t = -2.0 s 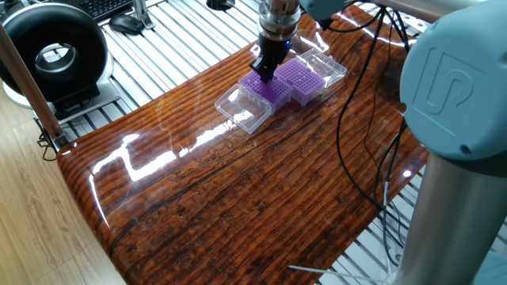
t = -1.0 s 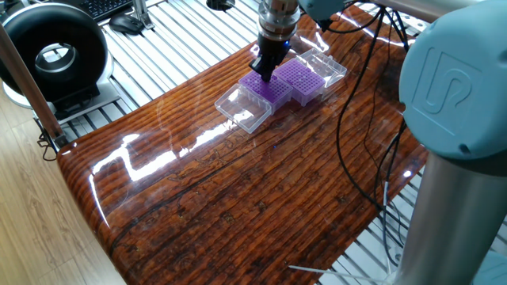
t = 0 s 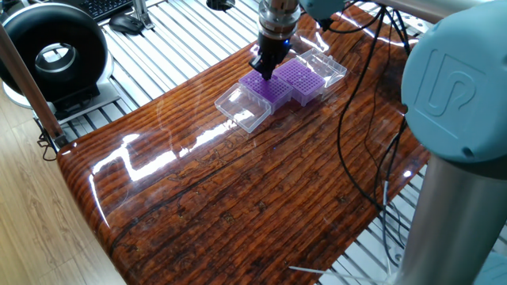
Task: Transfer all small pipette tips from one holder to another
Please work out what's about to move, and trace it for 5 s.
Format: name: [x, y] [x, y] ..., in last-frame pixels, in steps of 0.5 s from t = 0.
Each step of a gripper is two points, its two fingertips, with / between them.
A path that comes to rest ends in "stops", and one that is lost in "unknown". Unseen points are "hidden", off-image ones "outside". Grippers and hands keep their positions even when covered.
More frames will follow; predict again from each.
small clear pipette tip: [266, 83] [266, 83] [268, 80] [272, 74] [272, 74] [272, 74] [292, 68] [292, 68] [296, 76] stops
gripper: [266, 77]/[266, 77] [268, 76]/[268, 75] [269, 72]/[269, 72] [272, 67]/[272, 67] [278, 64]/[278, 64] [291, 62]/[291, 62] [296, 65]/[296, 64] [296, 68]/[296, 67] stops

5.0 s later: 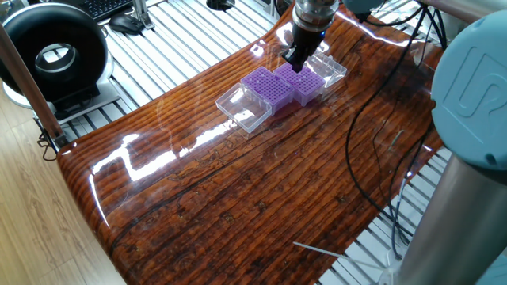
gripper: [293, 71]/[294, 71] [292, 72]/[292, 72] [293, 75]/[294, 74] [295, 77]/[297, 75] [296, 78]/[299, 75] [297, 79]/[301, 76] [293, 79]/[297, 76] [281, 78]/[286, 74] [268, 77]/[273, 73] [259, 76]/[265, 73] [255, 79]/[261, 75]

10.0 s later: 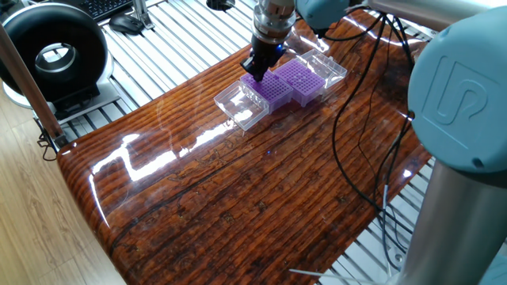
small clear pipette tip: [257, 84] [258, 82] [261, 80] [261, 79] [261, 79] [265, 78] [284, 73] [299, 70] stops
gripper: [257, 79]/[258, 79] [258, 77]/[259, 77] [260, 75]/[260, 75] [263, 70]/[264, 70] [269, 67]/[270, 67] [281, 65]/[281, 64] [293, 64]/[293, 64] [299, 64]/[300, 64] stops

